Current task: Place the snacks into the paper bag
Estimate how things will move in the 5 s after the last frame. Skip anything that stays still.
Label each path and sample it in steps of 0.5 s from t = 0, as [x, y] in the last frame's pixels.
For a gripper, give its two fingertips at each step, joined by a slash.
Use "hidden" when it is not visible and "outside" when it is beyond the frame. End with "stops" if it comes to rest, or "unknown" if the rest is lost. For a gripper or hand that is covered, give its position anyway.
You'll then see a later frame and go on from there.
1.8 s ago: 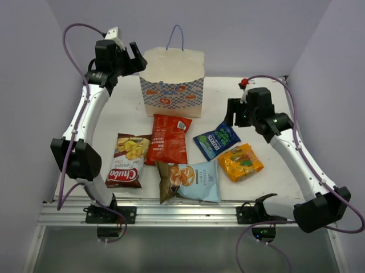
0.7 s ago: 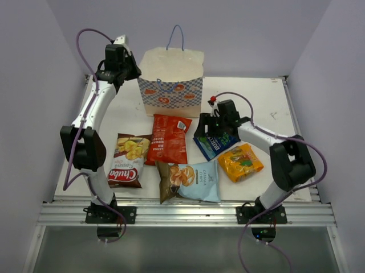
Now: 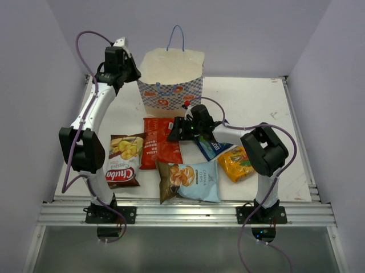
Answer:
blue checkered paper bag: [172, 84] [172, 84] [170, 84] [169, 89] [168, 94] [168, 95] [167, 104] [169, 105] stops
red snack bag: [160, 143] [164, 143] [181, 112] [189, 71] [186, 45] [182, 25] [171, 36] [172, 80] [177, 99] stops
robot's left gripper: [141, 74]/[141, 74] [141, 74]/[141, 74] [141, 75]/[141, 75] [141, 82]/[141, 82] [144, 91]/[144, 91] [144, 94]/[144, 94] [142, 100]/[142, 100] [141, 101]/[141, 101] [141, 98]/[141, 98] stops
robot's right gripper: [168, 139]/[176, 139] [170, 142]/[170, 142] [188, 118]/[188, 118] [203, 64]/[203, 64] [183, 56]/[183, 56] [192, 26]/[192, 26] [178, 37]/[178, 37] [178, 83]/[178, 83] [180, 65]/[200, 58] [162, 143]/[174, 130] [177, 176]/[187, 162]

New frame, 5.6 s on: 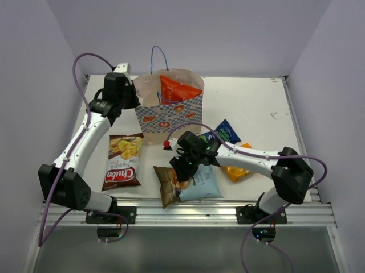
light blue and brown cassava chips bag: [188, 183] [175, 140] [158, 83] [160, 45] [159, 80] [159, 94] [159, 101] [159, 108] [160, 111] stops
robot's left gripper: [139, 100]/[139, 100] [140, 100]/[140, 100] [141, 99]/[141, 99] [142, 99]/[142, 99] [140, 100]/[140, 100] [137, 100]/[137, 100] [133, 99]/[133, 99] [130, 101]/[130, 101] [133, 102]/[133, 102] [135, 104]/[135, 104] [136, 105]/[136, 105]
robot's right gripper: [179, 181]/[183, 176] [182, 143]/[182, 143] [179, 66]/[179, 65] [159, 46]/[159, 46] [168, 85]/[168, 85] [163, 105]/[173, 96] [165, 68]/[188, 52] [151, 130]/[166, 112] [126, 167]/[138, 150] [127, 191]/[136, 179] [141, 180]/[141, 180]

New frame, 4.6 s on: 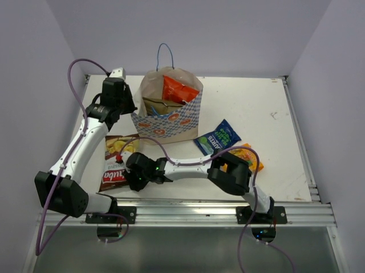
brown and white Chuba chips bag: [119, 162] [130, 160] [154, 126] [171, 104] [168, 91] [154, 92] [145, 87] [153, 96] stops
robot's right gripper: [132, 188]/[134, 185] [146, 174]/[146, 174] [172, 129]/[172, 129] [179, 108]/[179, 108] [174, 95]/[174, 95] [150, 104]/[150, 104] [143, 94]/[143, 94] [167, 112]/[167, 112] [161, 108]/[170, 105] [177, 92]/[194, 86] [215, 146]/[234, 143]

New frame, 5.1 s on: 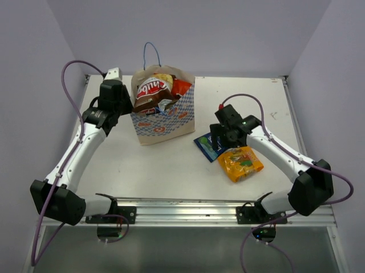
blue checkered paper bag: [163, 105] [163, 105] [163, 105] [164, 106] [167, 111] [171, 118] [171, 118] [172, 118] [171, 118] stops
red snack bag: [175, 97] [175, 97] [175, 97] [176, 98] [181, 104] [190, 110] [190, 110] [190, 109] [189, 107] [186, 105] [186, 105]
brown and white Chuba chips bag: [153, 94] [154, 94] [154, 95] [155, 101] [159, 115] [165, 123] [164, 122] [166, 118] [166, 116] stops
orange snack pouch: [240, 162] [243, 164] [232, 140] [174, 71] [148, 92] [151, 107] [153, 111] [155, 112] [154, 112] stops
robot's right gripper: [216, 148]/[235, 146] [226, 165]/[240, 163] [236, 151]/[236, 151] [178, 54]/[178, 54] [154, 99]/[155, 99] [163, 111]/[164, 111] [161, 101]/[178, 93] [207, 104]/[231, 103] [210, 145]/[230, 144] [212, 145]/[227, 145] [224, 143]/[224, 143]

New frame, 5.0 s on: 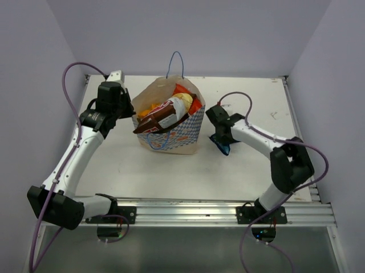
blue checkered paper bag: [169, 116] [169, 116] [171, 120] [172, 123] [171, 125] [171, 126] [170, 127] [170, 128] [177, 127] [182, 128] [182, 131]
red snack bag: [186, 105] [186, 105] [189, 111] [191, 116] [189, 116] [188, 115] [187, 114] [186, 114] [191, 112] [195, 113] [195, 115]
brown and white Chuba chips bag: [165, 114] [165, 114] [168, 121] [170, 126] [169, 127] [169, 128] [170, 130] [172, 130] [184, 127] [191, 127] [187, 131]
orange snack pouch: [152, 113] [152, 113] [151, 119] [150, 124] [149, 126] [149, 128] [148, 131] [148, 133] hidden hidden hidden
dark blue Burts crisp packet: [224, 140] [185, 47] [165, 84] [154, 109] [158, 111] [158, 112] [158, 113] [158, 115] [165, 115] [170, 117] [168, 121]
robot's left gripper: [134, 107]/[134, 107] [135, 107]/[135, 107] [135, 108]/[135, 108] [137, 109]/[137, 109] [136, 111]/[136, 111] [136, 111]/[136, 111] [137, 114]/[137, 114] [137, 117]/[137, 117] [148, 113]/[148, 113] [156, 118]/[156, 118] [155, 122]/[155, 122]
robot's right gripper: [225, 140]/[225, 140] [181, 56]/[181, 56] [149, 112]/[149, 112] [159, 122]/[159, 122] [149, 96]/[166, 89] [200, 111]/[203, 110] [202, 127]/[213, 125] [198, 126]/[203, 126] [192, 98]/[192, 98] [203, 113]/[208, 112] [213, 119]/[224, 118]

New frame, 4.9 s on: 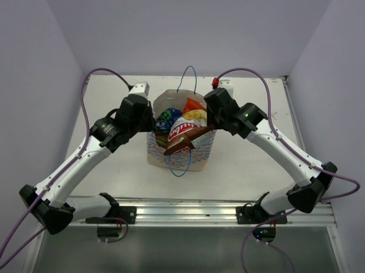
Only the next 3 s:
blue checkered paper bag: [181, 131] [182, 130] [183, 128] [188, 149] [192, 128] [192, 142] [192, 141]
red snack bag: [195, 115] [196, 114] [197, 112] [207, 132] [203, 114] [208, 126] [208, 126]
light blue and brown cassava chips bag: [173, 143] [173, 143] hidden hidden [193, 144] [193, 155] [195, 156]
brown and white Chuba chips bag: [187, 131] [185, 130] [179, 129] [187, 142] [181, 132] [185, 140] [186, 140]
orange snack pouch: hidden hidden [161, 136] [169, 142] hidden hidden [169, 145]
dark blue Burts crisp packet: [168, 121] [167, 120] [167, 118] [180, 127] [171, 114] [178, 121] [177, 122]
robot's left gripper: [156, 121]/[156, 121] [153, 122]/[153, 122] [153, 123]/[153, 123] [161, 131]/[161, 131] [161, 124]/[161, 124] [163, 134]/[163, 134] [163, 135]/[163, 135]
robot's right gripper: [211, 121]/[221, 120] [213, 120]/[224, 120] [210, 111]/[210, 111] [223, 148]/[223, 148] [219, 114]/[219, 114] [223, 139]/[223, 139] [222, 134]/[222, 134]

